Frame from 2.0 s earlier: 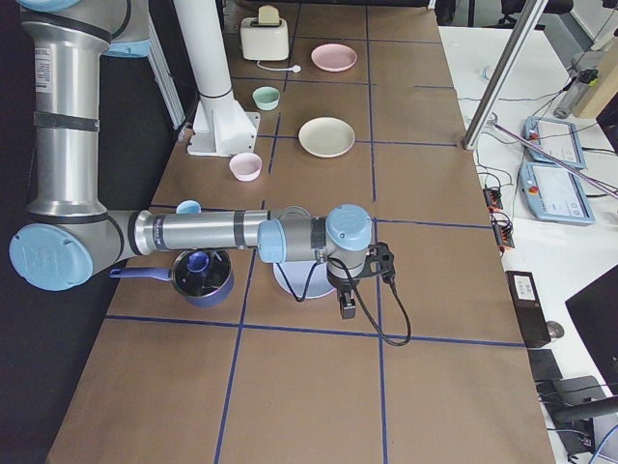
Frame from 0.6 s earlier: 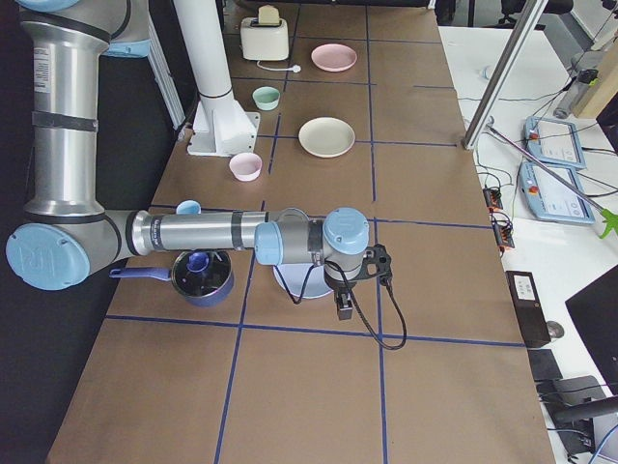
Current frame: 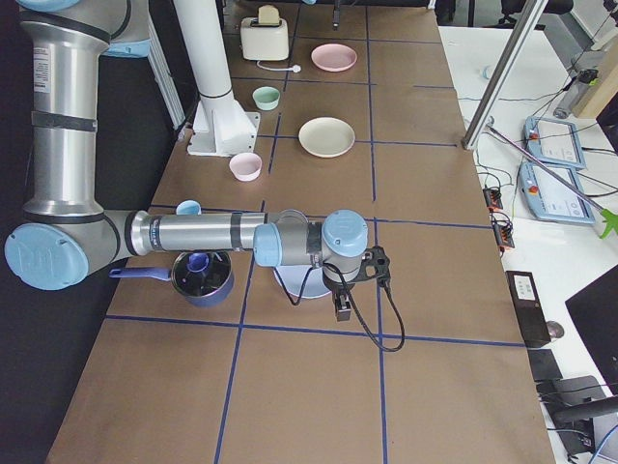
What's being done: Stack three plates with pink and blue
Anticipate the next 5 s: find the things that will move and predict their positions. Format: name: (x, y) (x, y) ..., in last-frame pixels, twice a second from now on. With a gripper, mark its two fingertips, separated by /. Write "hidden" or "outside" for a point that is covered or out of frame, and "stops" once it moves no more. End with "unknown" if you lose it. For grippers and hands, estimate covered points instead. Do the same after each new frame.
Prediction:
pink plate: (334, 57) (334, 57) (334, 57) (332, 73) (328, 95) (325, 117) (326, 129) (326, 133) stops
left gripper: (336, 29)/(336, 25) (336, 38)/(336, 35) (336, 48)/(336, 44) (333, 65)/(333, 61) (330, 84)/(330, 81) (327, 104)/(327, 101) (326, 113)/(326, 110) (329, 108)/(329, 105) (332, 95)/(332, 90) (334, 84)/(334, 79) (334, 81)/(334, 76)
right gripper: (343, 320)/(343, 312) (342, 318)/(342, 311) (342, 317)/(342, 309) (342, 314)/(342, 306) (342, 310)/(342, 303) (343, 307)/(343, 300) (343, 304)/(343, 298) (339, 306)/(339, 299) (331, 308)/(331, 301) (323, 308)/(323, 301) (315, 298)/(315, 292)

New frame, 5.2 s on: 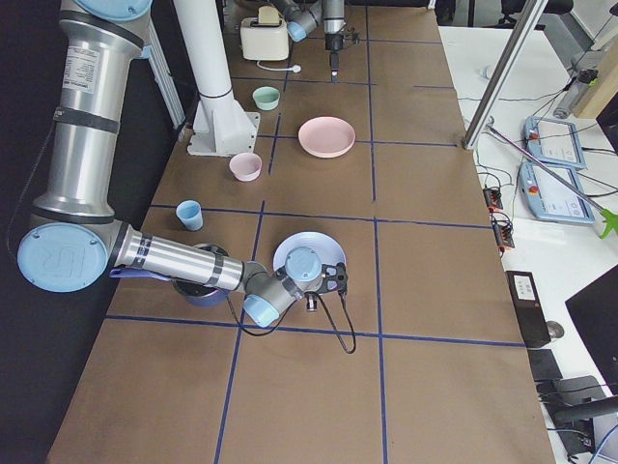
blue plate: (309, 261) (329, 212) (339, 159) (338, 129) (334, 131) (329, 134) stops
left gripper: (334, 80)/(334, 75) (332, 77)/(332, 72) (332, 75)/(332, 71) (332, 75)/(332, 71) (333, 75)/(333, 71) (333, 75)/(333, 71) (335, 68)/(335, 63) (340, 46)/(340, 42) (345, 26)/(345, 22) outside outside
right gripper: (311, 293)/(311, 288) (331, 241)/(331, 236) (337, 183)/(337, 179) (333, 151)/(333, 145) (326, 152)/(326, 146) (319, 154)/(319, 147) (321, 173)/(321, 166) (339, 225)/(339, 217) (356, 275)/(355, 267) (347, 302)/(346, 294) (341, 319)/(341, 311)

